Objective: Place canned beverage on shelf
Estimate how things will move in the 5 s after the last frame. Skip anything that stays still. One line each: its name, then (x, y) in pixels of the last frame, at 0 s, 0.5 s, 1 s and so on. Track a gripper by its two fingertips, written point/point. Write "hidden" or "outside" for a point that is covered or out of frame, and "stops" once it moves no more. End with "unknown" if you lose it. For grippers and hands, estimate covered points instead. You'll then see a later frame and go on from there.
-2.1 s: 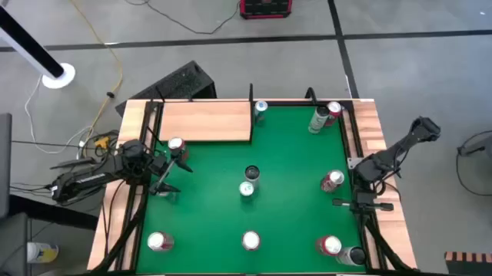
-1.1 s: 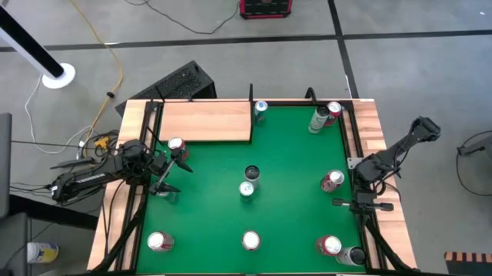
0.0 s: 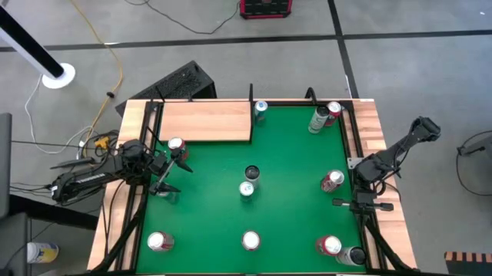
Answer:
red soda can: (178, 149) (178, 149) (178, 149) (178, 149) (178, 149) (178, 149) (178, 149) (178, 149) (178, 149) (181, 137) (184, 113)
robot's left gripper: (192, 172)/(180, 190) (193, 170)/(181, 188) (188, 156)/(177, 174) (184, 140)/(178, 160) (191, 124)/(196, 143) (181, 120)/(188, 139) (179, 128)/(183, 147) (177, 134)/(181, 151) (178, 137)/(182, 152) (178, 130)/(181, 143) (184, 99)/(186, 112)
robot's right gripper: (363, 233)/(361, 233) (362, 232)/(361, 232) (341, 219)/(340, 218) (313, 181)/(313, 180) (282, 156)/(282, 153) (277, 160)/(278, 149) stops

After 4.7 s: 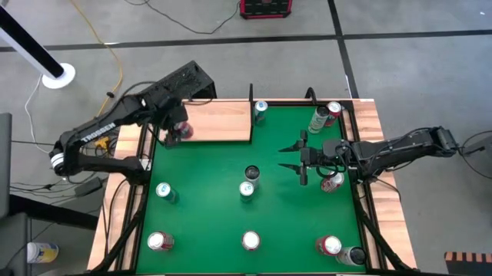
red soda can: (182, 130) (185, 102) (185, 108) (186, 110) (186, 110) (185, 110) (185, 110) (184, 109) (182, 107) (179, 106) (177, 105)
robot's left gripper: (180, 116)/(182, 130) (185, 90)/(188, 102) (184, 97)/(188, 107) (185, 95)/(190, 108) (188, 90)/(194, 103) (203, 104)/(205, 114) (199, 108)/(199, 108) (190, 108)/(190, 108) (189, 112)/(189, 112) (193, 101)/(193, 101) (186, 99)/(186, 99)

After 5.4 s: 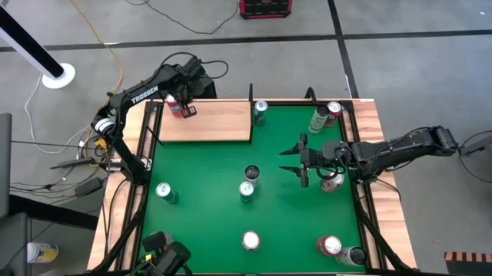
robot's left gripper: (185, 100)/(185, 100) (183, 99)/(183, 99) (188, 100)/(188, 100) (180, 105)/(180, 105) (175, 105)/(175, 105) (180, 104)/(180, 104) (197, 124)/(197, 124) (193, 141)/(193, 141) (193, 147)/(193, 147) (195, 165)/(195, 165) (172, 160)/(172, 160)
robot's right gripper: (279, 166)/(279, 154) (279, 166)/(279, 154) (279, 167)/(279, 154) (279, 166)/(279, 153) (279, 166)/(279, 154) (279, 166)/(279, 154) (278, 166)/(279, 153) (278, 166)/(279, 153) (277, 158)/(278, 146) (278, 175)/(277, 163) (280, 184)/(279, 171)

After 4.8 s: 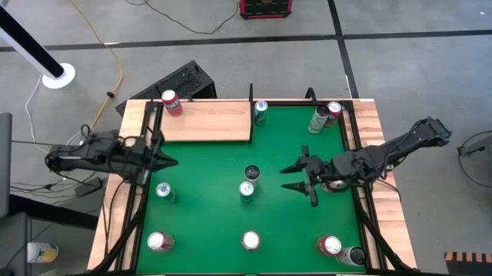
robot's left gripper: (178, 162)/(178, 162) (181, 162)/(181, 162) (180, 157)/(180, 157) (177, 144)/(177, 146) (176, 137)/(178, 151) (176, 134)/(179, 148) (177, 135)/(180, 148) stops
robot's right gripper: (281, 185)/(280, 172) (276, 175)/(277, 163) (270, 175)/(271, 162) (257, 222)/(253, 208) (248, 238)/(244, 222) (253, 252)/(246, 228) (250, 250)/(245, 228) (248, 252)/(244, 230) (247, 250)/(244, 227) (250, 254)/(248, 230) (249, 256)/(248, 233)

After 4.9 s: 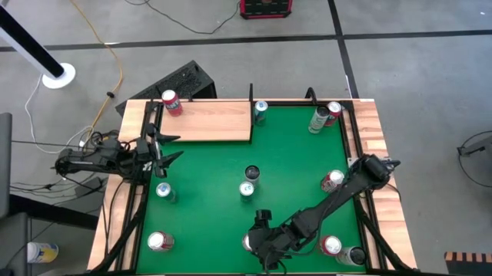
silver and red soda can: (251, 242) (252, 240) (237, 219) (224, 153) (221, 119) (223, 117) (224, 120) stops
robot's left gripper: (180, 137)/(183, 151) (181, 138)/(184, 151) (181, 138)/(185, 152) (182, 137)/(186, 150) (181, 134)/(186, 146) (180, 133)/(185, 145) (180, 133)/(186, 145) (180, 131)/(185, 143) (197, 116)/(202, 125) (218, 105)/(222, 120) (227, 101)/(230, 118)
robot's right gripper: (251, 254)/(249, 232) (249, 252)/(248, 232) (239, 232)/(235, 212) (219, 152)/(216, 134) (222, 117)/(220, 103) (220, 121)/(219, 107) (220, 122)/(218, 107) (233, 111)/(232, 92) (272, 139)/(268, 122) (289, 154)/(291, 137) (291, 164)/(291, 147)

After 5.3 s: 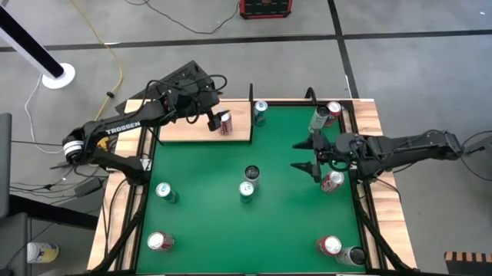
silver and red soda can: (224, 123) (224, 123) (224, 122) (222, 121) (214, 113) (202, 103) (196, 103) stops
robot's left gripper: (223, 92)/(229, 109) (227, 105)/(229, 121) (227, 106)/(229, 121) (223, 108)/(226, 121) (212, 98)/(217, 108) (198, 90)/(205, 99) (192, 93)/(199, 102) stops

